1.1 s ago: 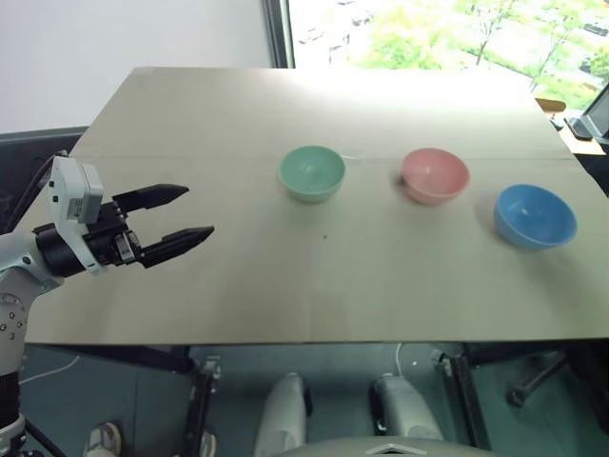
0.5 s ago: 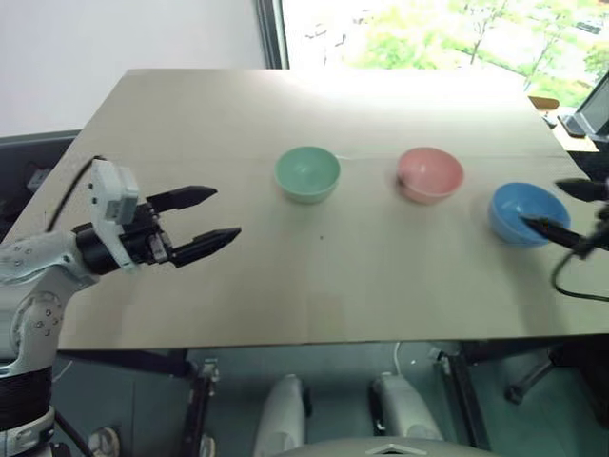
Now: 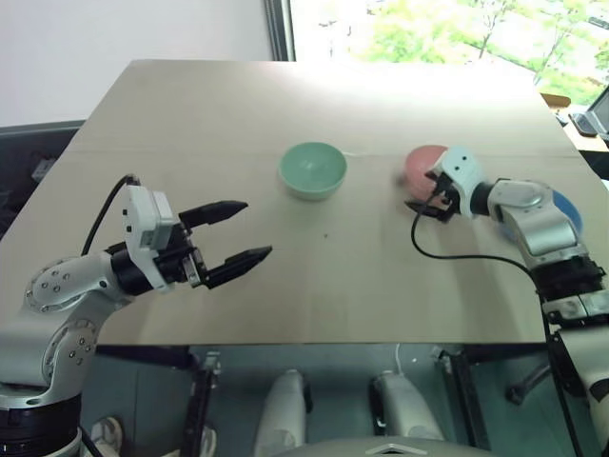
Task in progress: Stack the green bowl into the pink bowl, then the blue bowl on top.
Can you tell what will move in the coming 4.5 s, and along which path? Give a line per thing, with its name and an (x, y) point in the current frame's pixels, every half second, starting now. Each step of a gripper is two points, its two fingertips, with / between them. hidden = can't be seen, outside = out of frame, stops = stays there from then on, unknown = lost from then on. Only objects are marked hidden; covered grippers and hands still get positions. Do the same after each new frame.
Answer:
green bowl: (312, 172) (312, 172) (312, 172) (313, 172) (319, 170) (330, 162) (388, 165) (374, 199) stops
pink bowl: (435, 175) (414, 184) (388, 196) (369, 205) (375, 205) stops
blue bowl: (535, 216) (535, 216) (535, 216) (535, 216) (535, 216) (535, 216) (535, 216) (536, 216) (517, 200) (483, 177)
left gripper: (249, 204)/(273, 248) (245, 199)/(272, 239) (239, 193)/(271, 228) (244, 187)/(276, 216) (294, 180)/(307, 201) (326, 176)/(332, 194) (372, 177)/(377, 201) (364, 154)/(365, 207) (309, 186)/(320, 239) (293, 191)/(310, 239)
right gripper: (425, 174)/(404, 202) (404, 187)/(390, 211) (379, 195)/(367, 224) (368, 198)/(356, 232) (408, 185)/(387, 220) (453, 193)/(424, 226) (498, 214)/(465, 243) (518, 212)/(490, 233) (499, 208)/(484, 219) (470, 193)/(452, 203)

